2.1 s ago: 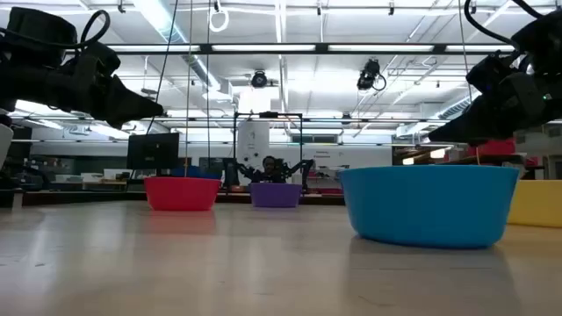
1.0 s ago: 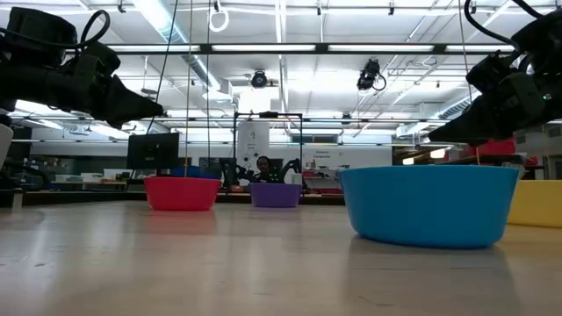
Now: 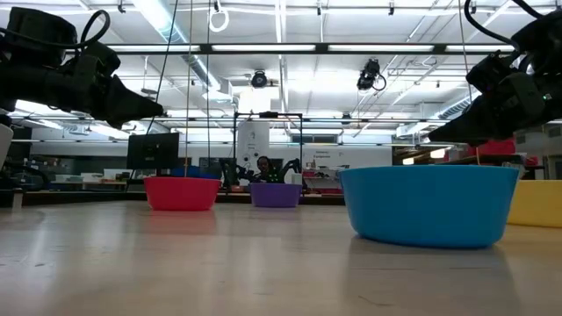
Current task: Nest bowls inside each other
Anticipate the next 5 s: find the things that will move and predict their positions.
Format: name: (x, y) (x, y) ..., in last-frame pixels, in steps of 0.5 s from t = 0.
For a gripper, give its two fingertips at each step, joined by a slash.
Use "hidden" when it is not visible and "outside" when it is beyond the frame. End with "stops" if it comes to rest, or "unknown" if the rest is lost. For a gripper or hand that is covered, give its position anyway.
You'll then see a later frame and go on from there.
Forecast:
blue bowl: (429, 205) (429, 205) (429, 205) (429, 205) (429, 205) (430, 206) (436, 206) (436, 204) (372, 131) (230, 62) (57, 43)
robot's left gripper: (161, 112)/(160, 110) (161, 110)/(161, 108) (162, 111)/(161, 108) (162, 108)/(161, 105) (157, 109)/(153, 106) (154, 124)/(150, 122) (153, 125)/(149, 122) (152, 128)/(148, 125) (155, 132)/(152, 129) (159, 129)/(156, 127) (161, 133)/(159, 131)
robot's right gripper: (429, 138)/(429, 139) (423, 118)/(423, 119) (417, 95)/(416, 96) (421, 109)/(421, 110) (404, 129)/(401, 132) (383, 158)/(369, 177) (411, 144)/(398, 167) (428, 190)/(417, 204) (383, 165)/(383, 165) (212, 69)/(212, 69) (48, 14)/(48, 14)

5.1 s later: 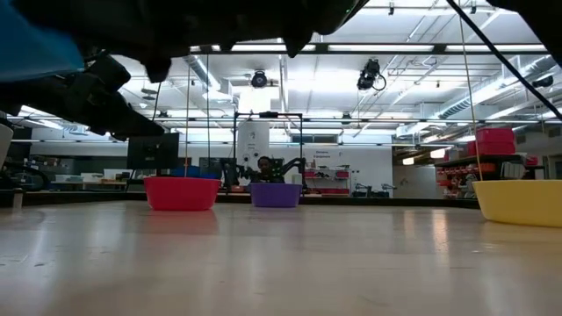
blue bowl: (22, 39) (18, 105) (26, 123) hidden hidden hidden hidden hidden hidden hidden hidden
red bowl: (182, 193) (182, 193) (182, 193) (182, 193) (182, 187) (194, 178) (230, 185) (255, 187) (275, 195) stops
large white bowl: (4, 146) (13, 171) (54, 178) stops
robot's left gripper: (161, 133)/(159, 132) (161, 133)/(160, 131) (161, 134)/(160, 132) (157, 156)/(155, 155) (165, 187)/(163, 187) (183, 185)/(179, 188) (193, 166)/(184, 169) (209, 189)/(199, 196) (225, 170)/(215, 179) (240, 158)/(229, 168) (246, 185)/(234, 196)
robot's right gripper: (22, 4)/(22, 4) (26, 100)/(26, 101) (67, 81)/(82, 109) (192, 48)/(199, 58) (259, 80)/(261, 81) (290, 73)/(290, 72) (315, 74)/(312, 70) (344, 79)/(342, 76) (347, 74)/(345, 72) stops

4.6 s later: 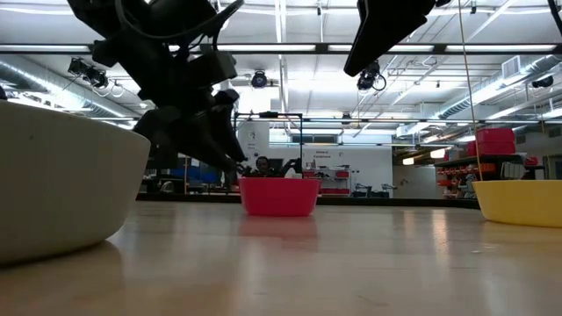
red bowl: (278, 197) (274, 193) (245, 183) (204, 137) (148, 117) (81, 84) (44, 63) (37, 80) (32, 112) hidden hidden
robot's left gripper: (240, 159)/(229, 168) (248, 190)/(237, 202) (232, 195)/(231, 195) (185, 131)/(185, 131) (114, 142)/(114, 142) (27, 42)/(27, 42) outside outside outside (87, 50)/(9, 34) (264, 128)/(263, 139)
robot's right gripper: (347, 74)/(346, 72) (348, 75)/(346, 72) (353, 72)/(350, 70) outside/(391, 3) (480, 39)/(464, 51) (472, 58)/(459, 68) (468, 64)/(456, 74) (474, 61)/(461, 72) (478, 70)/(464, 80) (478, 69)/(464, 80) (478, 76)/(465, 86)

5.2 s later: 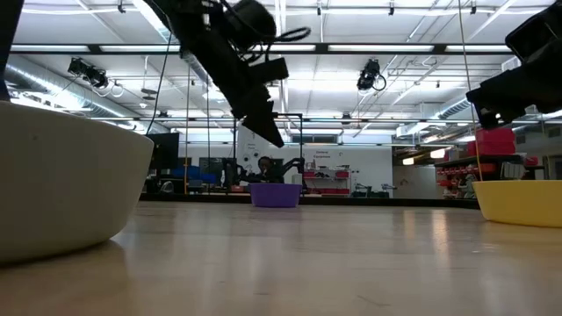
purple bowl: (276, 195) (276, 195) (276, 195) (264, 156) (230, 118) (114, 87) (35, 77) (35, 83) hidden hidden hidden
robot's left gripper: (279, 139)/(280, 144) (265, 154)/(267, 155) (271, 183)/(273, 187) (270, 195)/(270, 196) (232, 103)/(232, 103) (16, 8)/(16, 8) outside outside outside (86, 60)/(32, 58) (94, 43)/(74, 51)
robot's right gripper: (480, 87)/(467, 96) (484, 99)/(470, 106) (482, 98)/(469, 105) (483, 102)/(470, 108) (486, 106)/(472, 113) (482, 97)/(469, 105) (482, 97)/(470, 106) (483, 100)/(470, 110) (486, 102)/(473, 112) (511, 135)/(498, 145) outside/(546, 171)

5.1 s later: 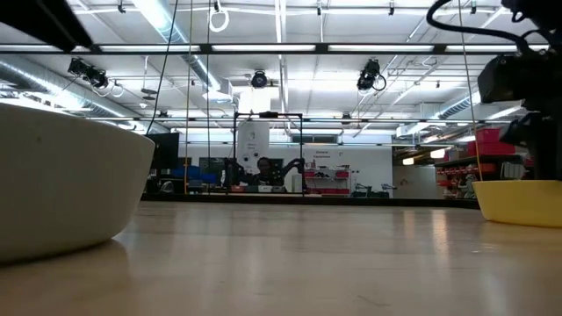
yellow bowl: (529, 203) (502, 201) (361, 73) (260, 73) (169, 105) (112, 132) (111, 140) (110, 147) stops
large white bowl: (56, 180) (56, 180) (56, 180) (70, 181) (88, 181) (98, 182) stops
robot's left gripper: (87, 44)/(68, 48) (29, 93)/(2, 93) (21, 117)/outside (29, 120)/(6, 123) (32, 116)/(9, 118) (35, 113)/(12, 113) (44, 101)/(22, 101) (40, 89)/(17, 76) outside outside (33, 79)/outside
robot's right gripper: outside/(547, 185) (523, 195)/(520, 196) (398, 73)/(398, 73) outside (25, 11)/(25, 11) (112, 94)/(115, 100) outside outside outside outside outside

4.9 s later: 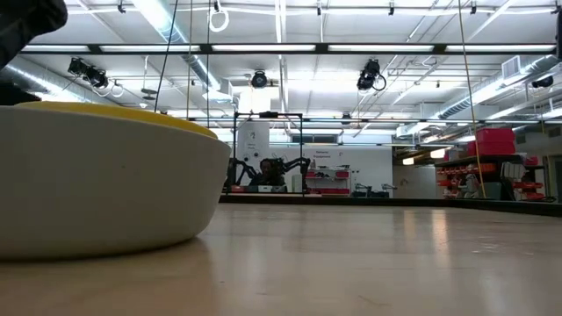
robot's left gripper: (33, 99)/outside outside (163, 4)/outside (120, 61)/(80, 38) (114, 57)/(71, 34) (117, 59)/(76, 36) (127, 67)/(93, 48) (143, 80)/(122, 68) (142, 77)/(120, 62) stops
robot's right gripper: outside outside outside outside outside (537, 31)/(488, 48) (496, 65)/(460, 80) (468, 78)/(443, 90) stops

